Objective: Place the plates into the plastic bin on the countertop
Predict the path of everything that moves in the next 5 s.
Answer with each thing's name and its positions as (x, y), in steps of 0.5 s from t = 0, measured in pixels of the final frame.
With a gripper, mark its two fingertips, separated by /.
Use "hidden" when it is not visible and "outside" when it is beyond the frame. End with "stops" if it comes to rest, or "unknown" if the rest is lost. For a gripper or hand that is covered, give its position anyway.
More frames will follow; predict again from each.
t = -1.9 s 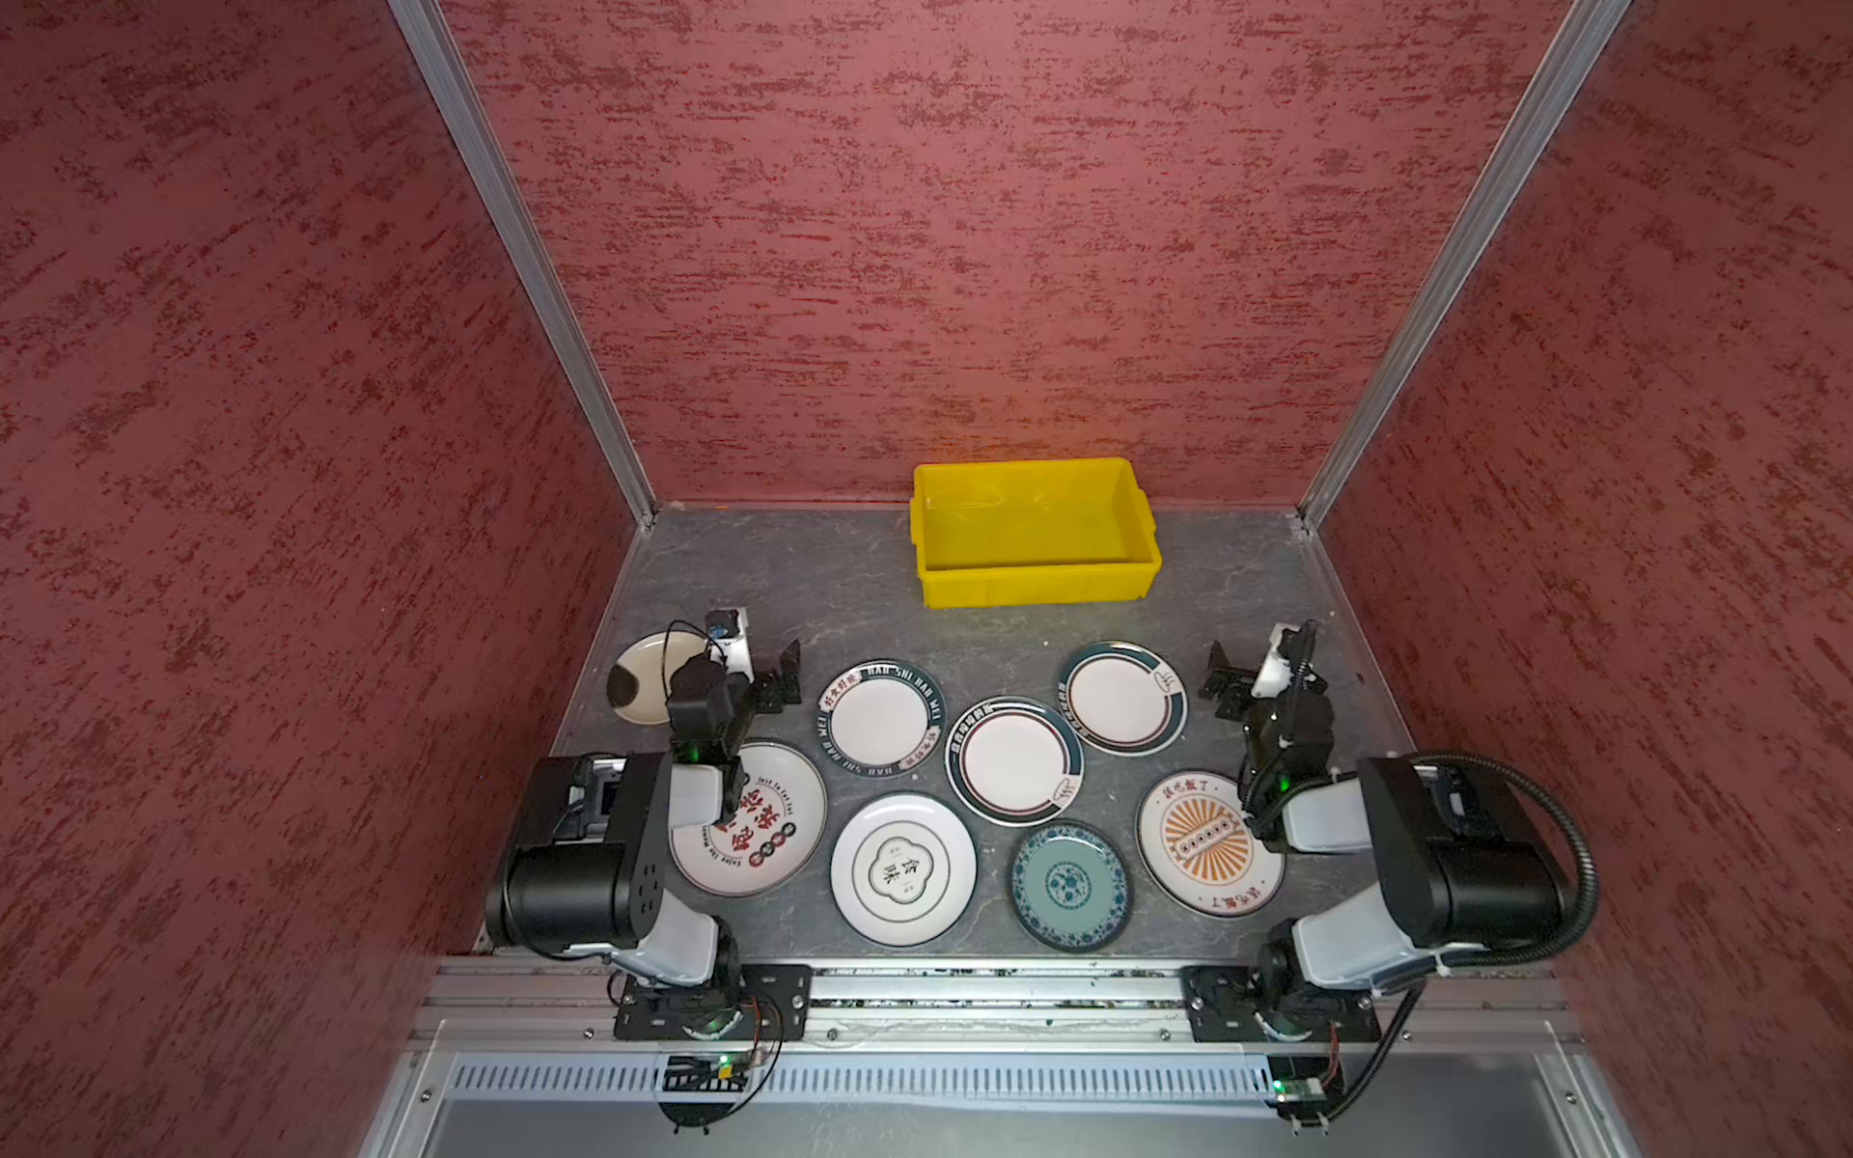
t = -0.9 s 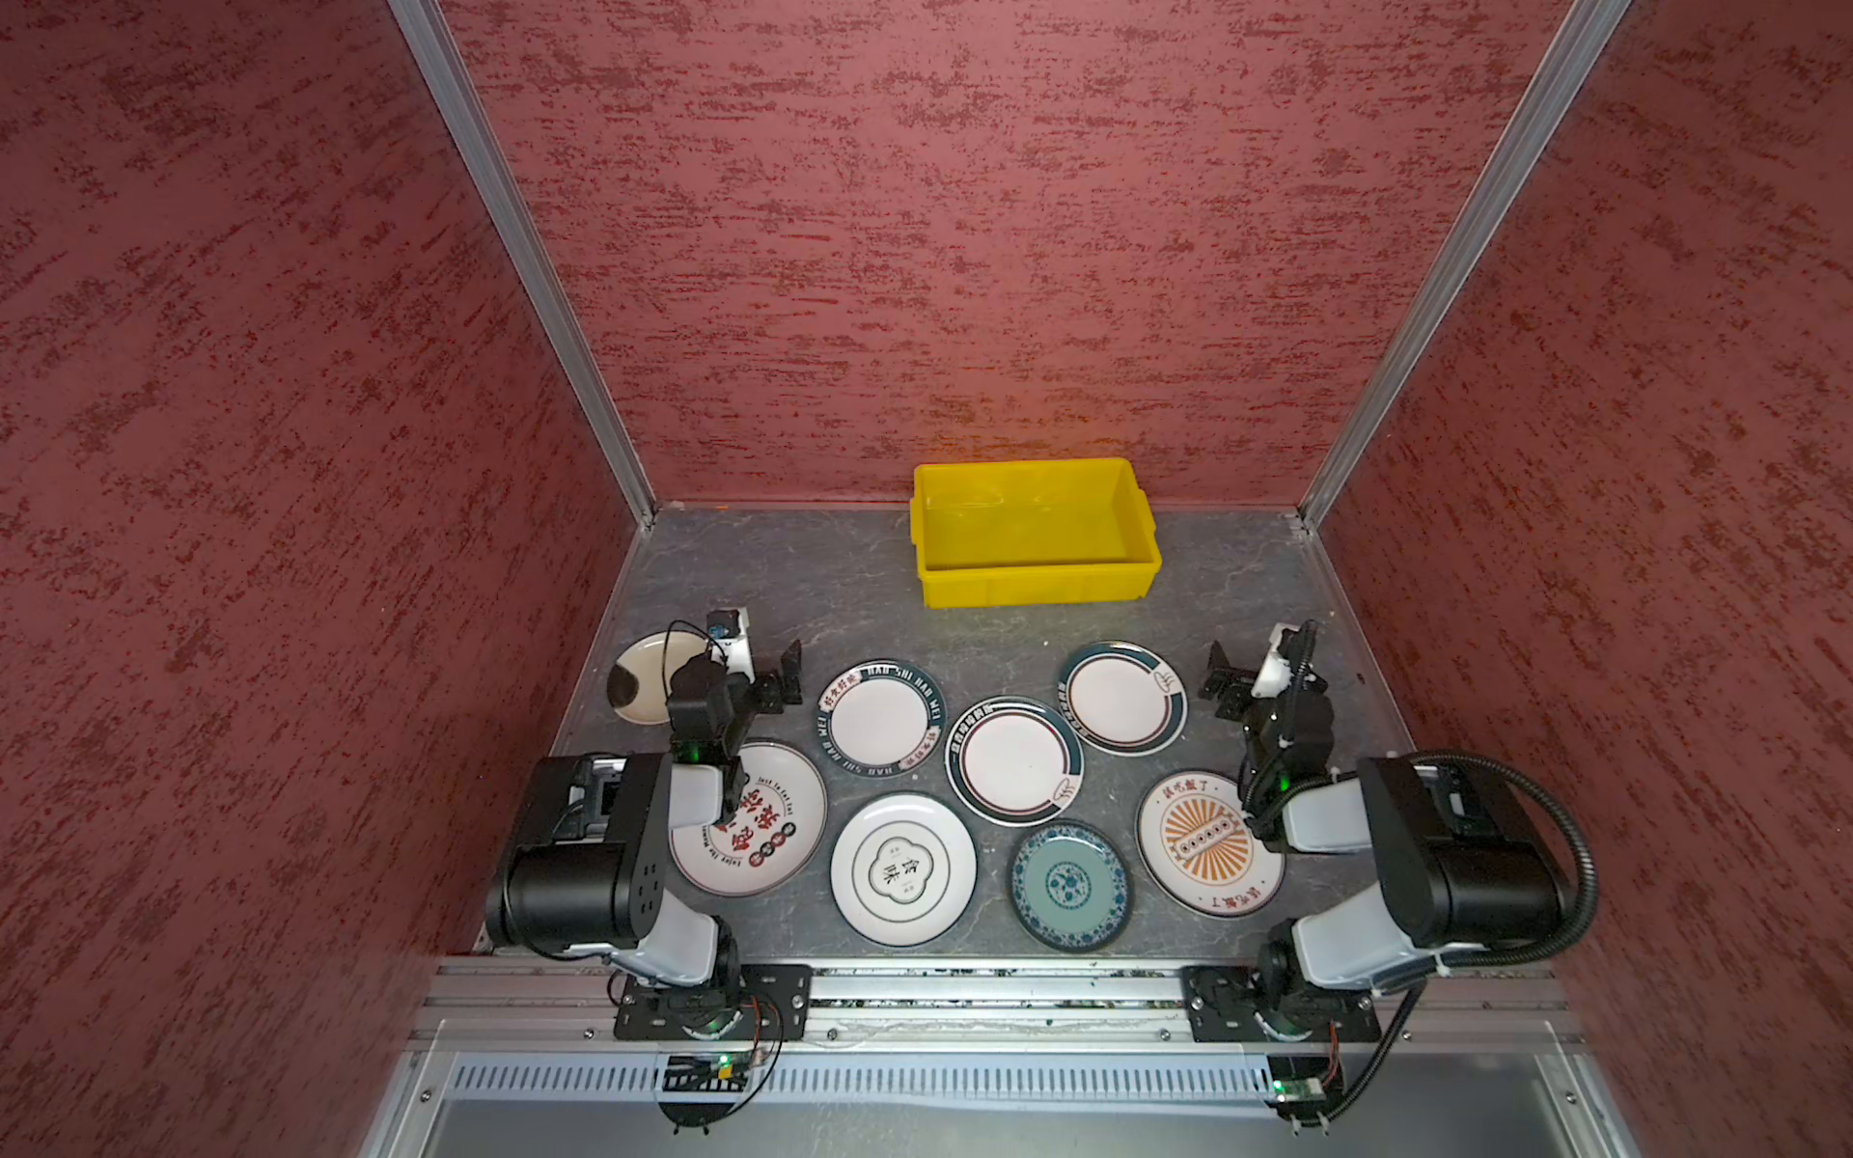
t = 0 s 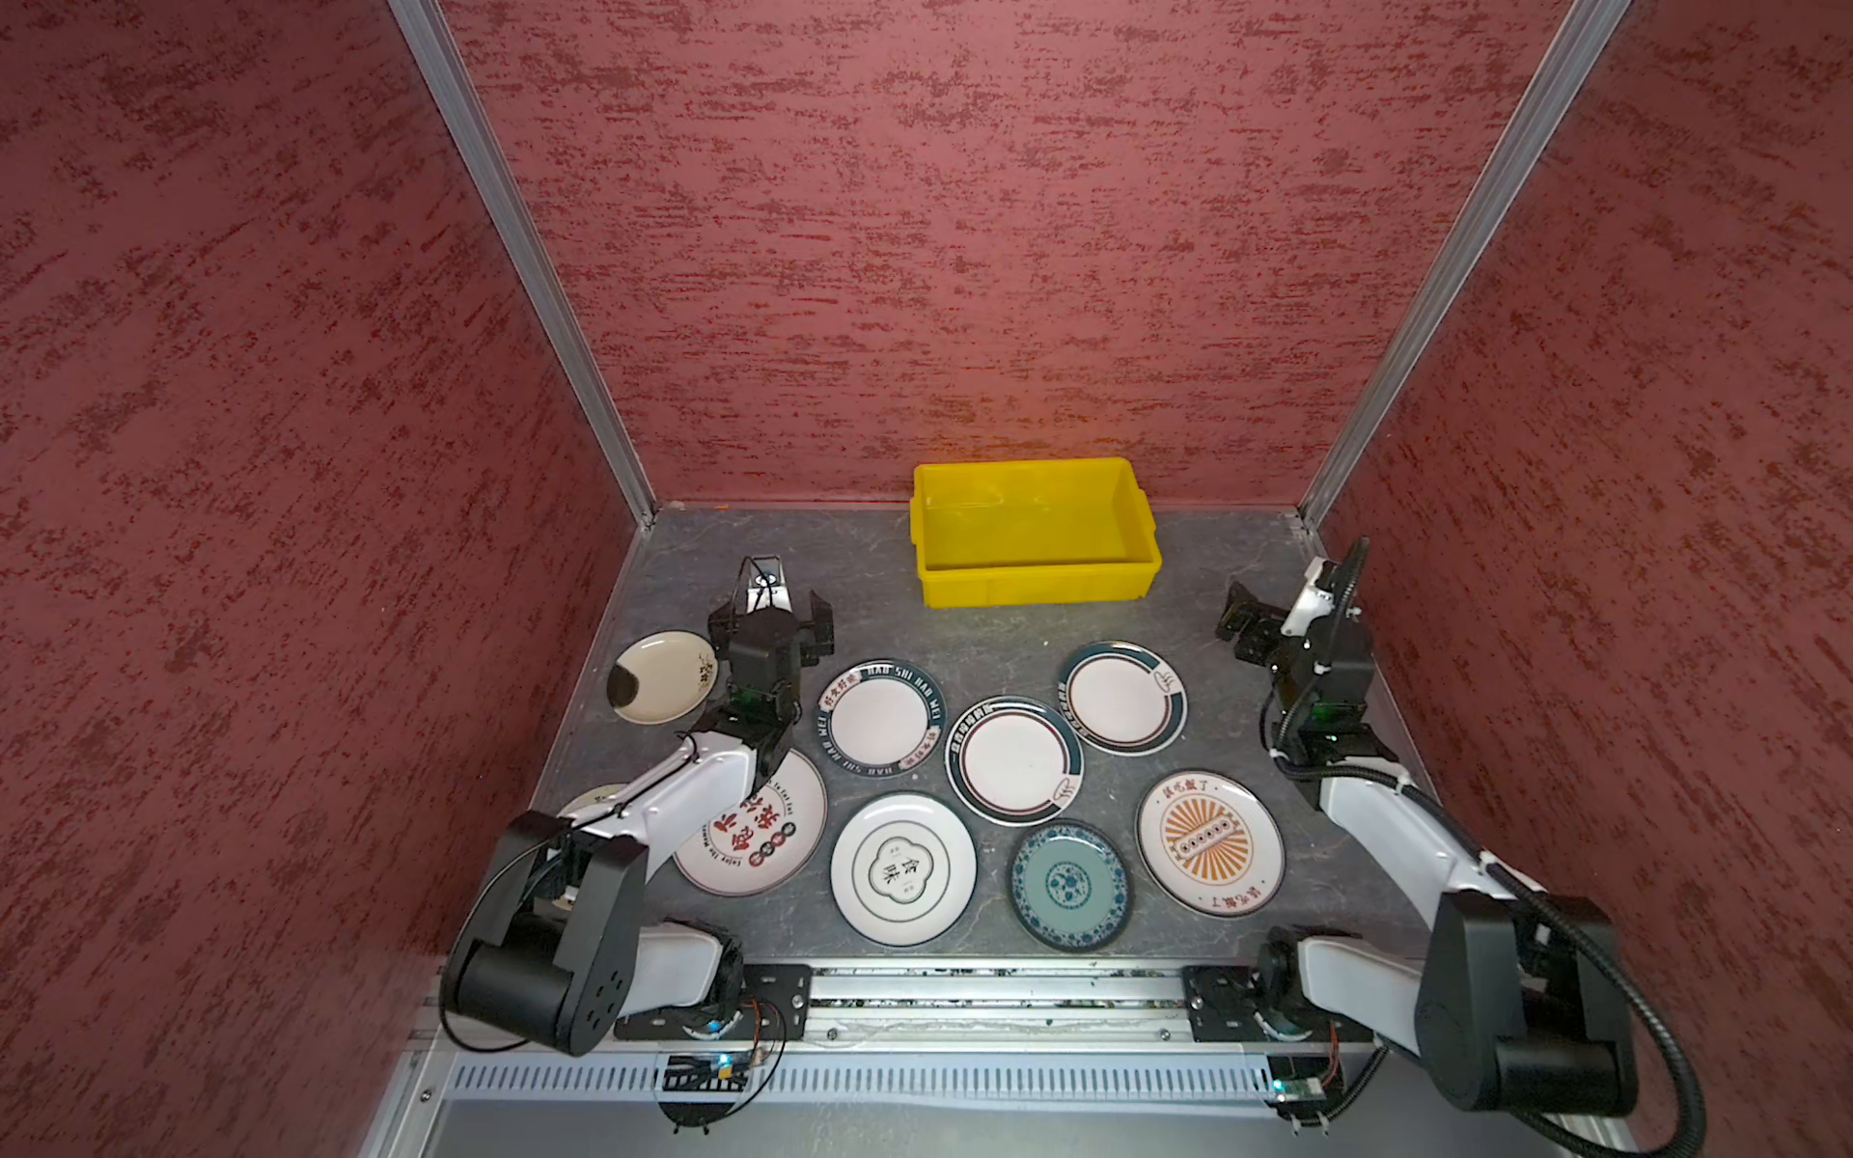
white plate with green rim: (1121, 698) (1121, 698) (1121, 698) (1121, 698) (1120, 697) (1117, 696) (1115, 695) (1115, 692) (1123, 689) (1125, 672) (1118, 659)
robot's left gripper: (736, 602)/(811, 596) (795, 612)/(864, 607) (826, 629)/(890, 629) (832, 633)/(896, 633) (836, 639)/(901, 640) stops
robot's right gripper: (1233, 586)/(1303, 607) (1193, 627)/(1253, 650) (1164, 664)/(1210, 687) (1160, 688)/(1190, 704) (1165, 696)/(1184, 707) (1171, 702)/(1182, 709) (1176, 701)/(1179, 703) (1178, 694)/(1180, 696) (1184, 683)/(1186, 684) (1190, 667)/(1191, 668) (1185, 661)/(1186, 662)

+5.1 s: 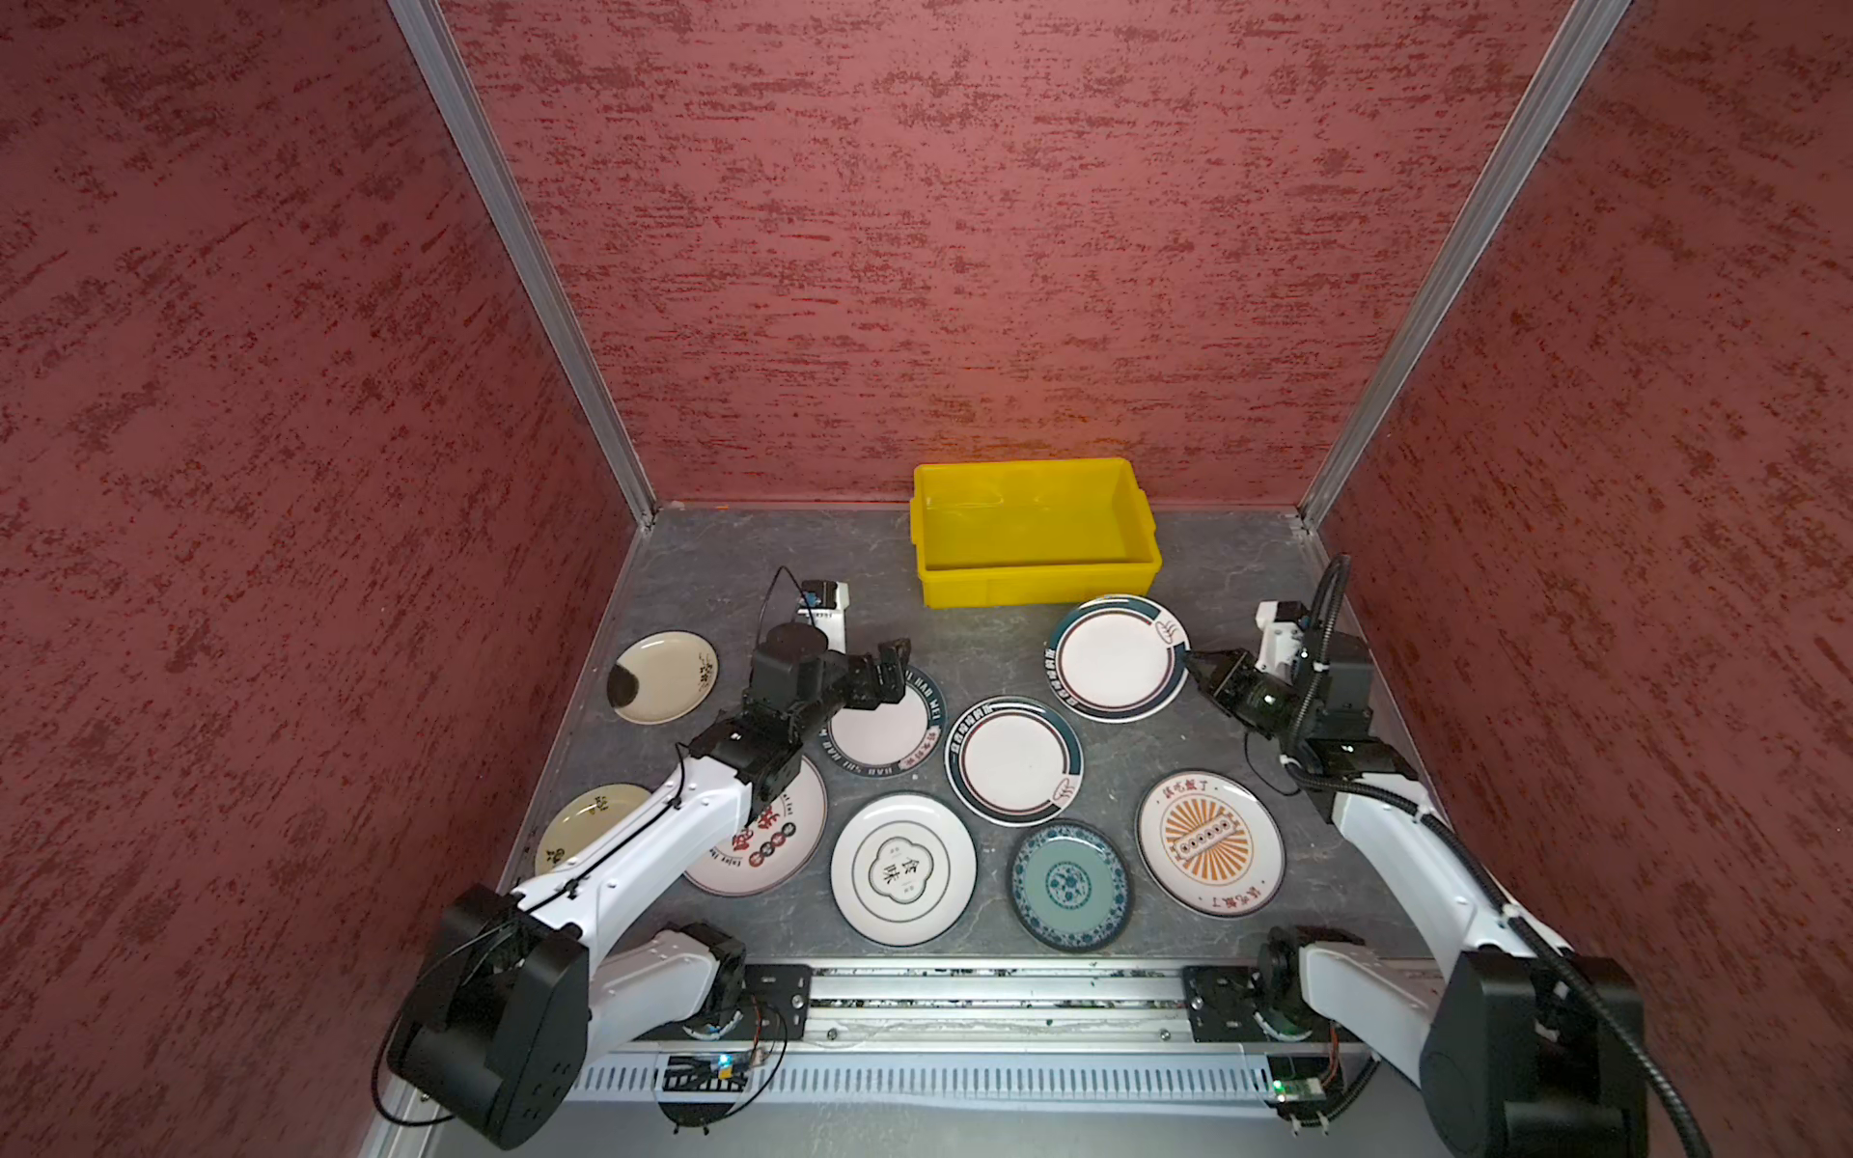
white plate with green rim: (1115, 657) (1109, 637) (1077, 582) (1028, 550) (1018, 527) (1001, 527) (996, 533) (1010, 524) (1010, 553) (1005, 565) (994, 571)
robot's left gripper: (843, 642)/(908, 644) (840, 641)/(906, 645) (837, 651)/(903, 657) (829, 660)/(896, 666) stops
robot's right gripper: (1184, 656)/(1185, 657) (1178, 631)/(1179, 633) (1145, 573)/(1146, 574) (1091, 533)/(1092, 534) (1076, 507)/(1077, 508) (1054, 518)/(1056, 519) (1057, 522)/(1059, 522) (1063, 506)/(1065, 507) (1061, 541)/(1063, 542) (1058, 550)/(1059, 551) (1040, 541)/(1054, 548)

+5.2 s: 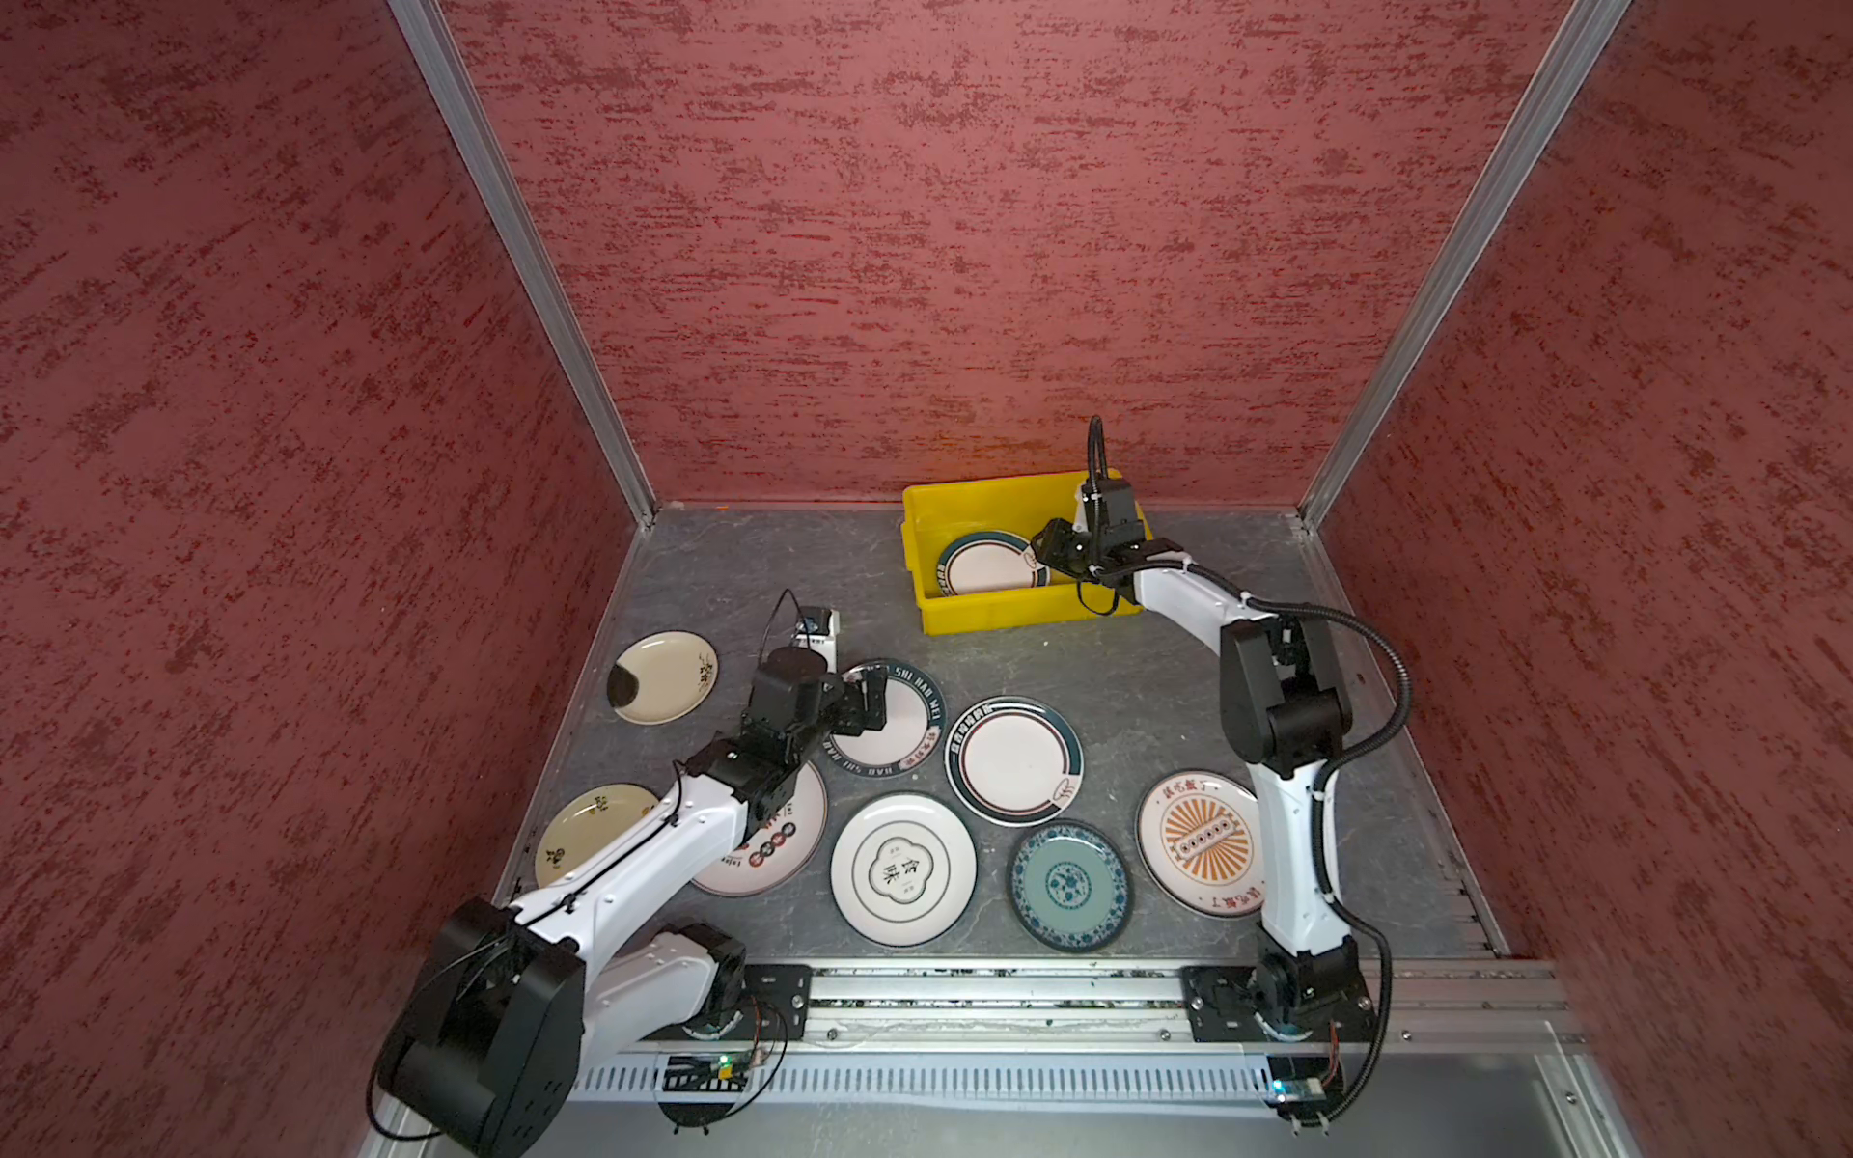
robot's left gripper: (816, 667)/(885, 673) (803, 673)/(873, 670) (739, 696)/(804, 662) (667, 738)/(719, 680) (644, 758)/(668, 696) (642, 770)/(655, 713) (643, 766)/(653, 711) (638, 739)/(645, 693) (640, 720)/(651, 682) (652, 710)/(659, 691) (661, 695)/(662, 693)
robot's right gripper: (1035, 540)/(1057, 549) (1059, 501)/(1099, 515) (1086, 591)/(1133, 603) (1088, 636)/(1134, 644) (1074, 642)/(1116, 647) (1072, 641)/(1114, 645) (1073, 643)/(1116, 649) (1075, 635)/(1116, 644) (1080, 632)/(1124, 642) stops

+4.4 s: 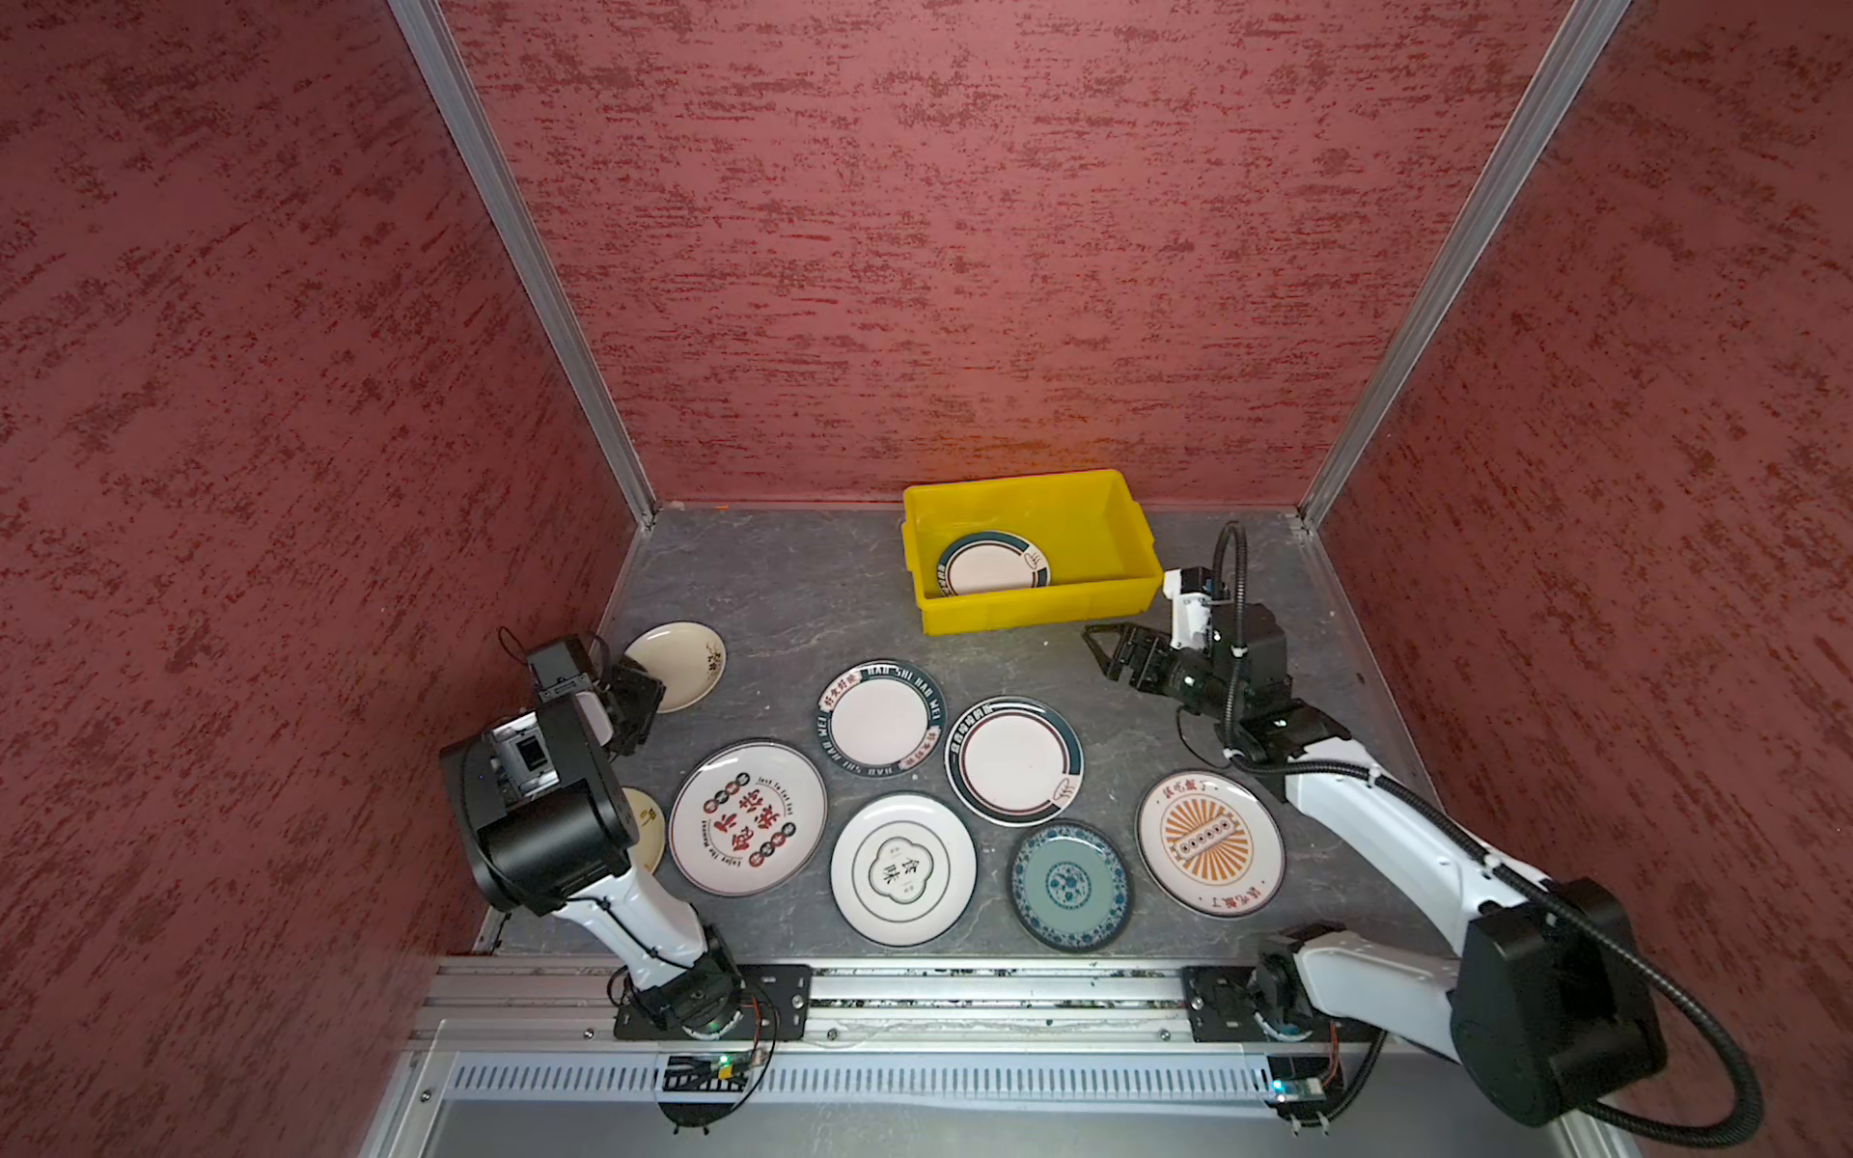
cream plate with dark patch: (672, 666) (680, 662) (689, 657) (701, 617) (828, 606) (926, 618) (957, 612) stops
robot's left gripper: (650, 711)/(659, 687) (661, 695)/(661, 693) (663, 693)/(664, 691) (668, 654)/(669, 652) (784, 634)/(786, 633) (887, 644)/(888, 643) (910, 628)/(911, 627) (912, 621)/(913, 620) (921, 627)/(922, 625) (919, 631)/(920, 630) (906, 644)/(929, 627)
robot's right gripper: (1084, 632)/(1129, 642) (1086, 632)/(1133, 643) (1088, 633)/(1134, 644) (1087, 631)/(1130, 644) (1043, 632)/(1075, 641) (995, 640)/(1017, 643) (987, 646)/(1008, 647) (993, 651)/(1019, 652) (994, 628)/(1018, 629) (999, 621)/(1010, 622) (1002, 612)/(1005, 612)

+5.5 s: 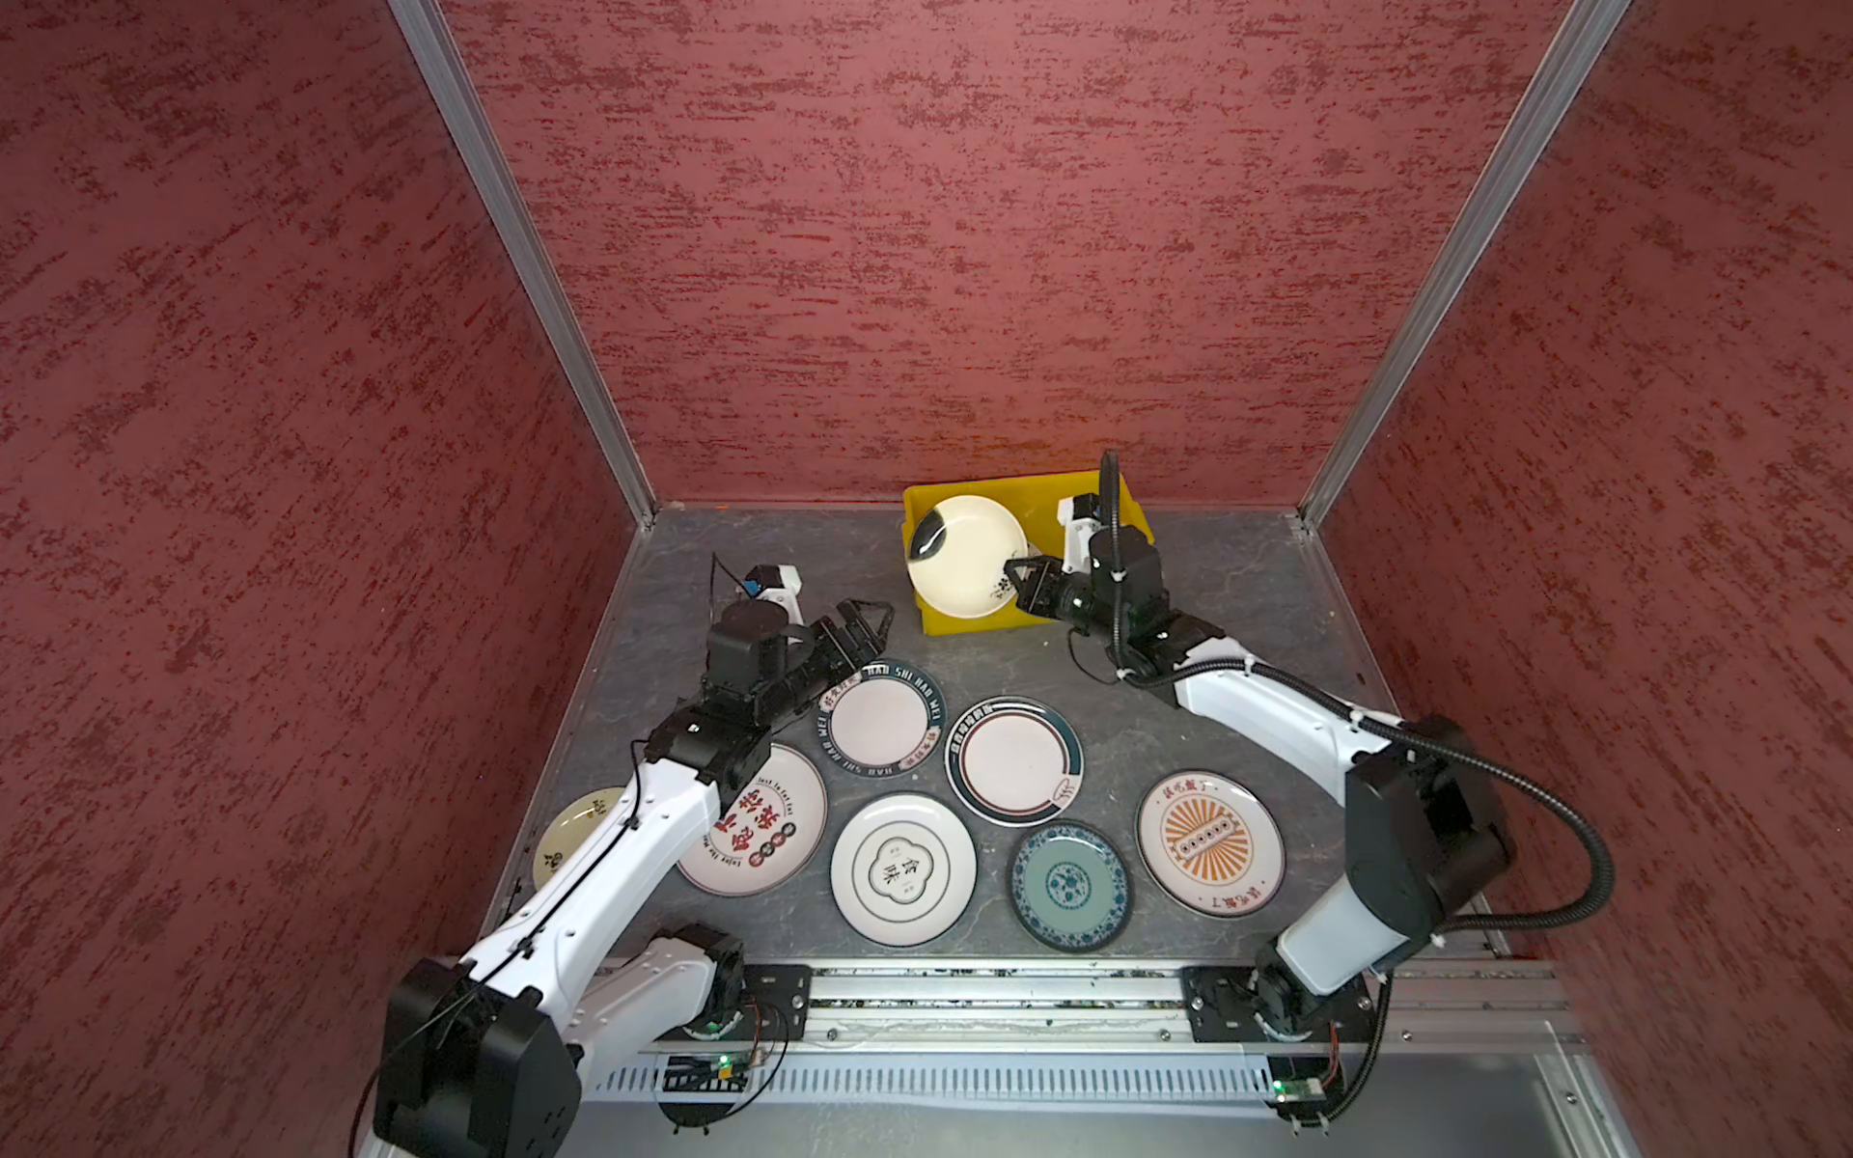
cream plate with dark patch: (967, 556) (998, 528) (999, 536) (993, 547) (991, 559) stops
small tan plate: (596, 848) (596, 848) (596, 848) (596, 848) (596, 851) (596, 854) (596, 857) (596, 857) (594, 859) (599, 840) (624, 793)
robot's left gripper: (844, 642)/(891, 608) (813, 649)/(861, 612) (803, 652)/(851, 613) (791, 653)/(837, 612) (771, 661)/(819, 618) (702, 723)/(750, 664) (630, 839)/(662, 760) (630, 894)/(653, 813) (624, 856)/(651, 779) (638, 812)/(673, 743) (669, 766)/(708, 706)
robot's right gripper: (1012, 563)/(1014, 564) (1037, 519)/(1040, 520) (1033, 537)/(1036, 538) (1021, 544)/(1030, 545) (1012, 546)/(1047, 549) (1023, 549)/(1079, 553) (1033, 553)/(1087, 558) (1034, 575)/(1087, 578) stops

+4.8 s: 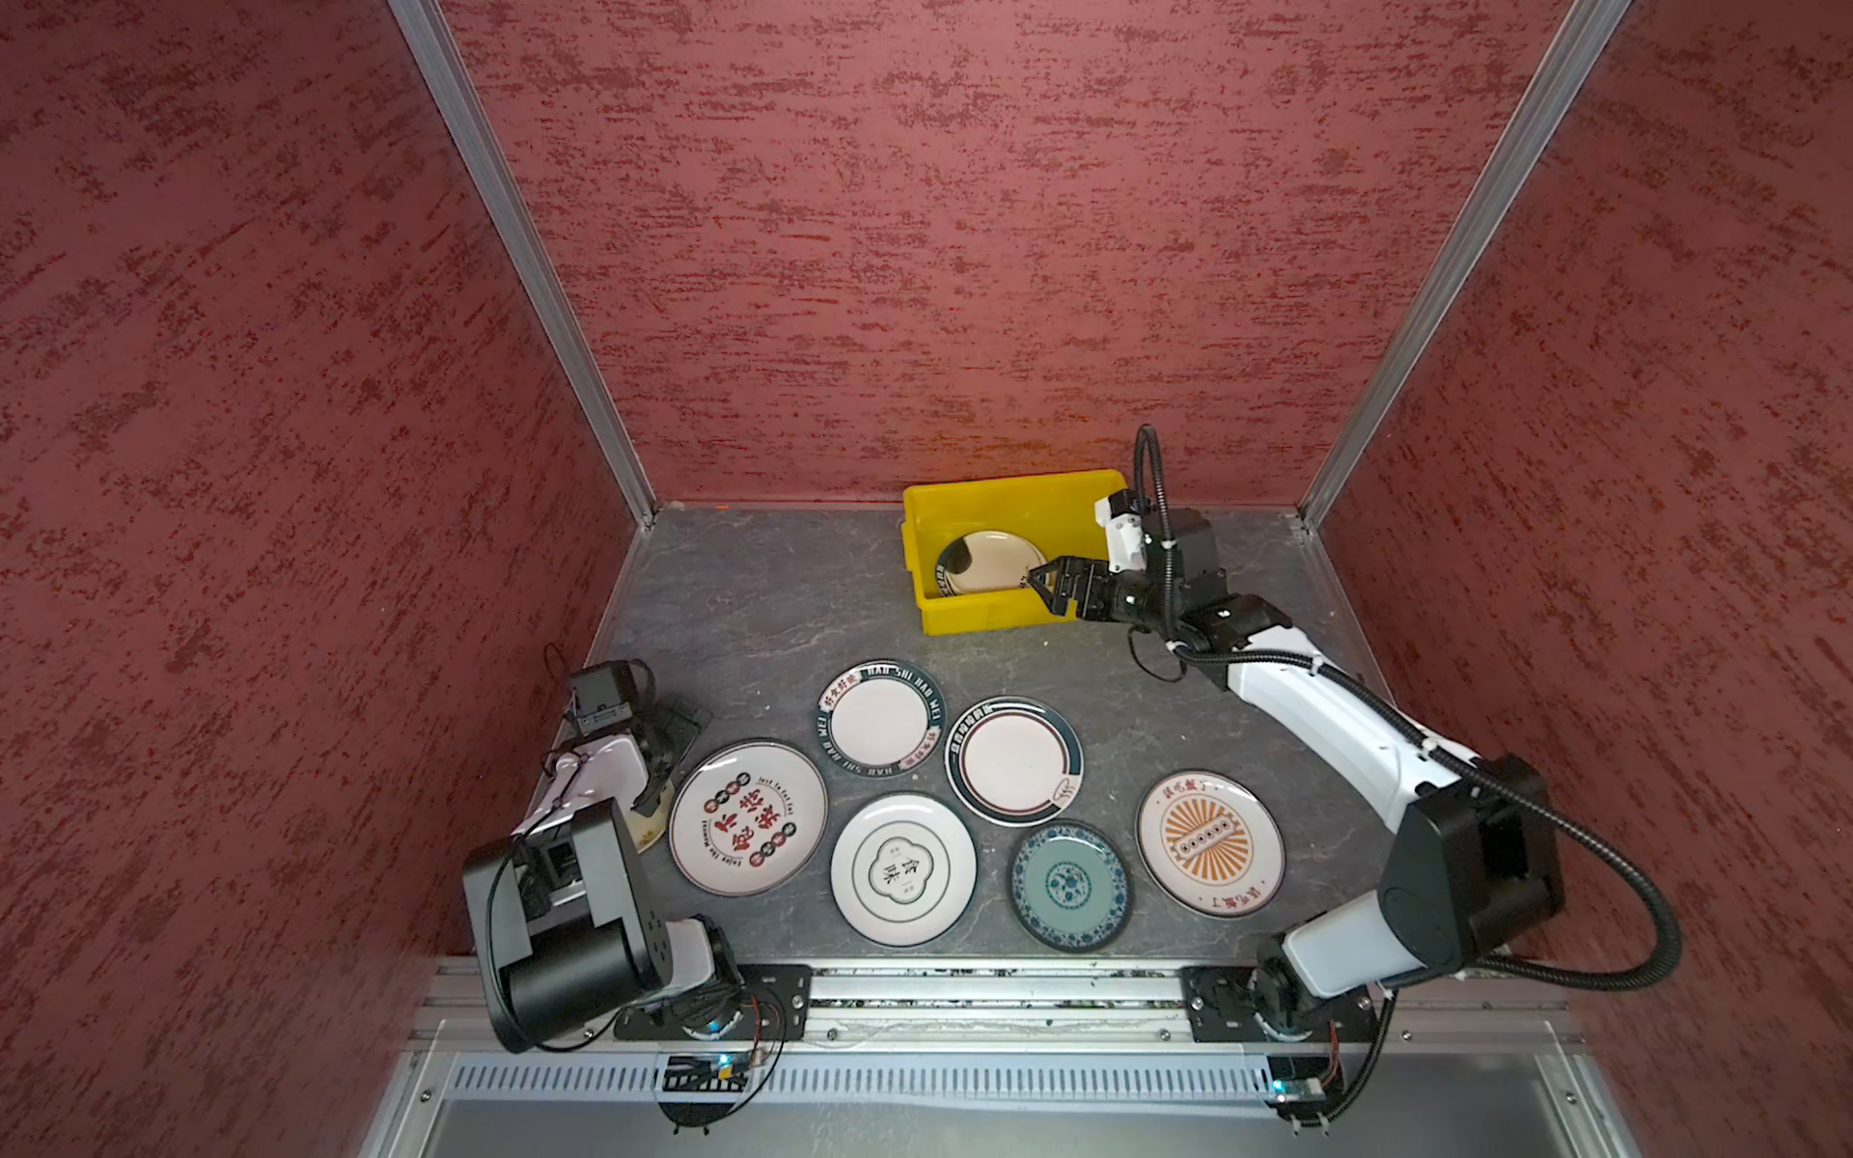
small tan plate: (611, 811) (652, 758) (688, 725) (695, 713) (695, 712) (695, 712) (695, 709) (696, 702) (700, 691) (704, 680) (714, 675)
robot's left gripper: (659, 782)/(698, 719) (697, 736)/(737, 682) (740, 696)/(787, 654) (693, 699)/(744, 650) (668, 783)/(691, 717) (676, 777)/(688, 732) (678, 768)/(685, 733) (677, 743)/(681, 719) (680, 735)/(682, 721) (687, 723)/(688, 720) (695, 716)/(695, 713)
robot's right gripper: (1033, 575)/(1086, 580) (1034, 575)/(1088, 580) (1038, 576)/(1094, 582) (1032, 582)/(1079, 585) (1035, 613)/(1078, 613) (1040, 628)/(1083, 627) (1045, 628)/(1090, 628) stops

